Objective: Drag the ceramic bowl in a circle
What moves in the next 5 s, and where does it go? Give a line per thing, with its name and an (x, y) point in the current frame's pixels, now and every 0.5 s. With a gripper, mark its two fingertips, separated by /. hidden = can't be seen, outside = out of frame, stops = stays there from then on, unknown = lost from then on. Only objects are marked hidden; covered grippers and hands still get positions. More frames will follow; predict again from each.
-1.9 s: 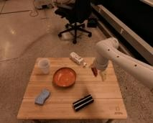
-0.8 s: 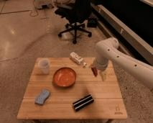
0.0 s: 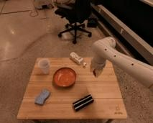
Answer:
robot's right gripper: (96, 77)/(89, 71) (94, 77)/(87, 71) (93, 78)/(86, 72) (89, 78)/(81, 72) (87, 78)/(80, 73) (85, 77)/(78, 73) (83, 79)/(76, 75) (81, 80)/(74, 75) (80, 80)/(73, 76) (77, 80)/(70, 76) (76, 81)/(70, 77)

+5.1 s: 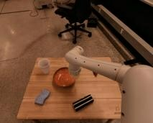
robot's right gripper: (76, 81)/(69, 76) (78, 77)/(71, 73) (77, 78)/(70, 74) (80, 77)/(73, 73) (78, 79)/(72, 74) (78, 80)/(72, 75) (80, 79)/(73, 75) (81, 77)/(75, 72) (78, 78)/(71, 74) (77, 79)/(70, 75) (78, 78)/(72, 74)

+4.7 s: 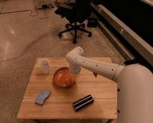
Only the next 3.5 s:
robot's right gripper: (76, 79)/(70, 75) (78, 76)/(72, 72) (79, 74)/(72, 69) (78, 75)/(71, 71) (79, 76)/(72, 71) (78, 78)/(67, 70) (81, 82)/(68, 74) (79, 85)/(70, 80)

